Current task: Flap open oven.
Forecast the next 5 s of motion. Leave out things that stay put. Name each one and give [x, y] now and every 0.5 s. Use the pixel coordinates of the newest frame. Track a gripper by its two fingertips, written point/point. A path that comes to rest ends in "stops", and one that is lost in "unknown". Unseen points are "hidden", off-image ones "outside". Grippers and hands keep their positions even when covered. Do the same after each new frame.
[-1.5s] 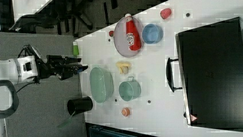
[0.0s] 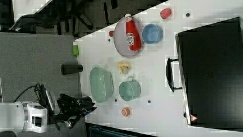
oven door with black handle: [179, 74] [179, 74] [179, 74] [179, 74] [179, 74] [178, 74] [176, 74] [174, 74] [172, 73] stops
black robot gripper: [95, 103]/[97, 107] [116, 99]/[119, 103] [145, 85]/[149, 88] [163, 79]/[166, 80] [176, 77]/[179, 77] [176, 76]/[179, 76] [173, 76]/[176, 76] [169, 76]/[171, 77] [163, 77]/[165, 77] [143, 76]/[145, 77] [119, 74]/[121, 76]

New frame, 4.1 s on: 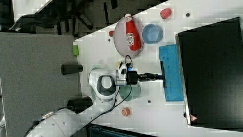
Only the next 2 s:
black robot gripper: [162, 77]/[164, 78] [139, 75]/[141, 76] [115, 73]/[117, 75] [91, 71]/[94, 74] [89, 75]/[91, 78]

